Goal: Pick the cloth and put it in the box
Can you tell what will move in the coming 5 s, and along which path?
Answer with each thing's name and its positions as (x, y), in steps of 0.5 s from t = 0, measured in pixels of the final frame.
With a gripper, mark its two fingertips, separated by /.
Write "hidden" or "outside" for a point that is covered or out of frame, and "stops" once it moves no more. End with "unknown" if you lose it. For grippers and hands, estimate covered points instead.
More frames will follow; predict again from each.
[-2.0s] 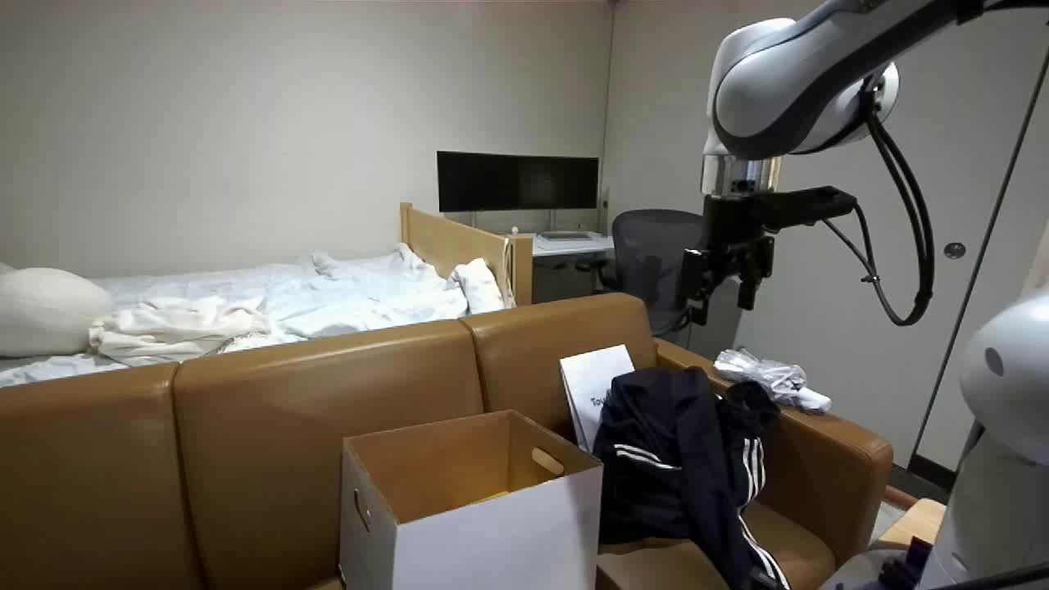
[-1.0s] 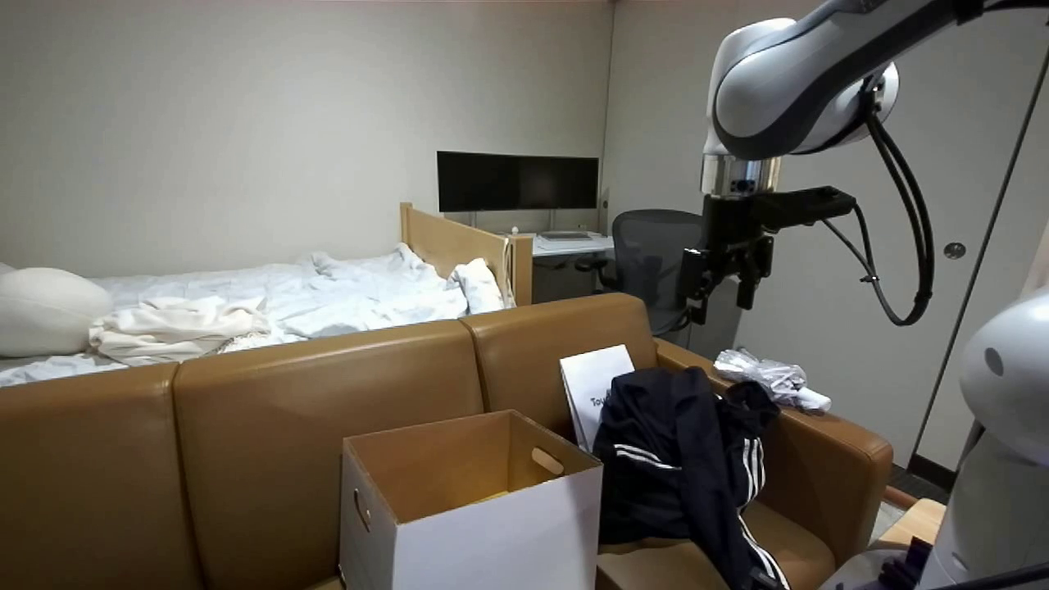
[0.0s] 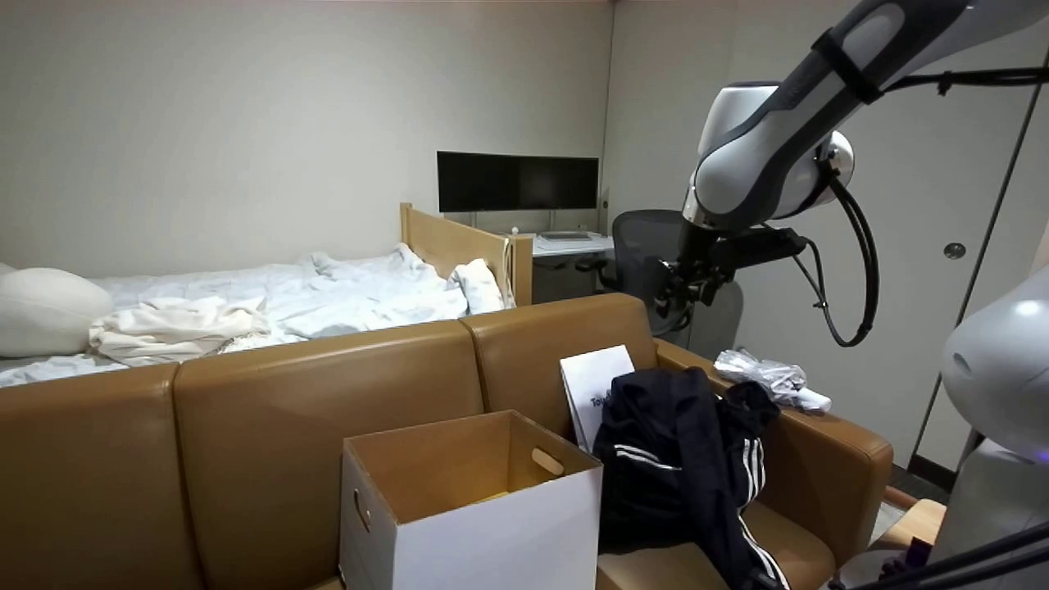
gripper: (704, 303)/(663, 314) (701, 298)/(659, 308) (676, 286)/(638, 294) (672, 324)/(644, 339) (669, 323)/(642, 339) (699, 359)/(670, 377) (719, 411)/(689, 429) (709, 420)/(682, 429) (697, 421)/(686, 422) (684, 409)/(682, 409) (657, 351)/(656, 352)

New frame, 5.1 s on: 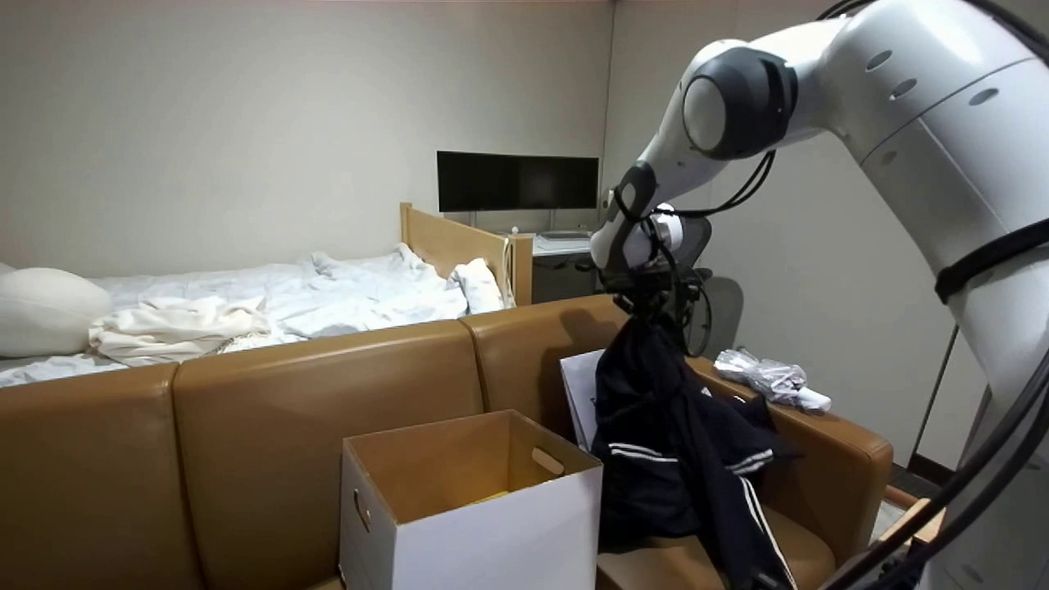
dark jacket with white stripes: (682, 434) (634, 384) (626, 337) (620, 292) (586, 269) (551, 248) (520, 216) (492, 188) (482, 174) (510, 156) (551, 166)
gripper: (646, 326)/(645, 326) (595, 233)/(593, 233) (586, 147)/(584, 147) (619, 163)/(618, 163) (581, 161)/(580, 161) (549, 114)/(548, 113) (525, 72)/(525, 71) (488, 47)/(488, 46) (479, 18)/(479, 16) outside outside

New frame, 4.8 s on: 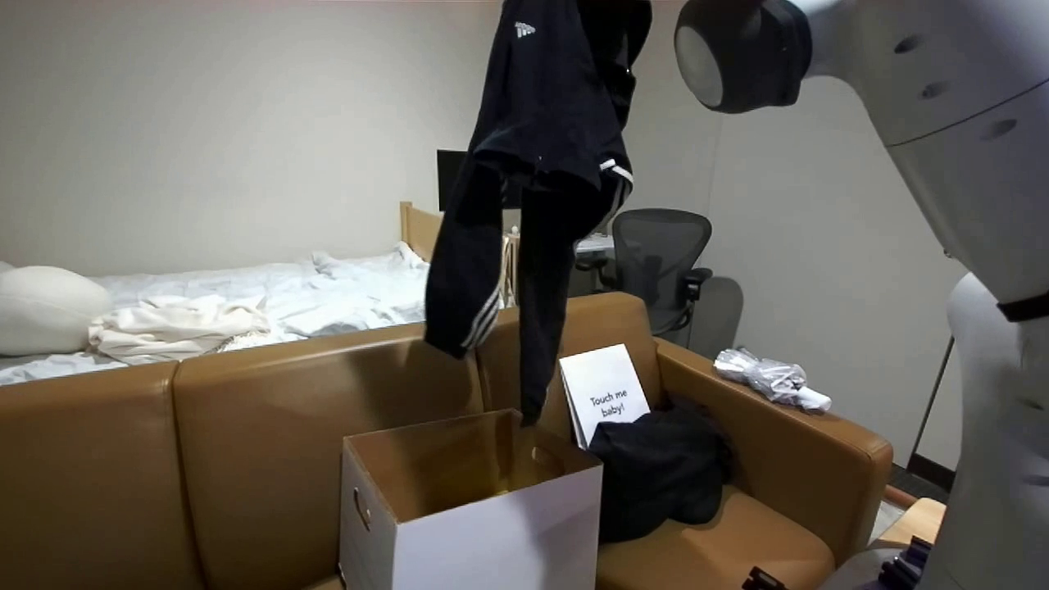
dark jacket with white stripes: (534, 144) (532, 178) (484, 178) (491, 190) (488, 205) (485, 219) (469, 233) (475, 252) (504, 294) (497, 361) (488, 397)
gripper: outside outside outside outside outside (508, 18)/(509, 17) (467, 15)/(467, 14) (498, 28)/(497, 27) (500, 99)/(500, 100) (509, 186)/(509, 187) (484, 244)/(484, 245)

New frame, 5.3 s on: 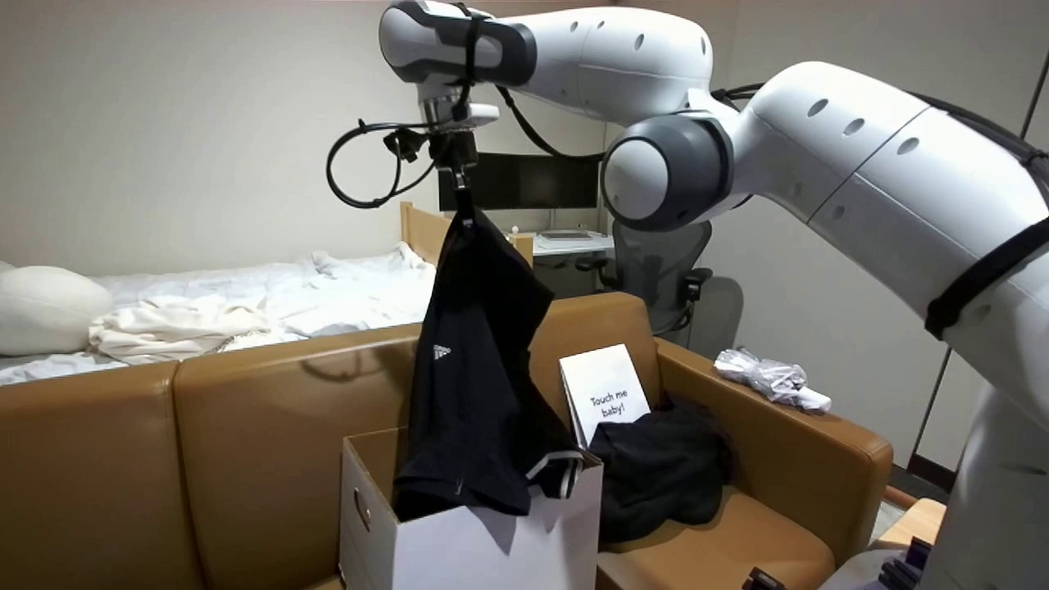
dark jacket with white stripes: (479, 398) (470, 397) (482, 400) (479, 408) (475, 428) (474, 452) (474, 476) (474, 495) stops
gripper: (473, 241)/(473, 241) (472, 224)/(472, 223) (497, 237)/(497, 237) (486, 253)/(486, 254) (479, 283)/(479, 284) (473, 322)/(473, 322) (456, 341)/(456, 340) (472, 328)/(474, 317) (508, 266)/(510, 249) (579, 202)/(584, 194) (649, 199)/(658, 195)

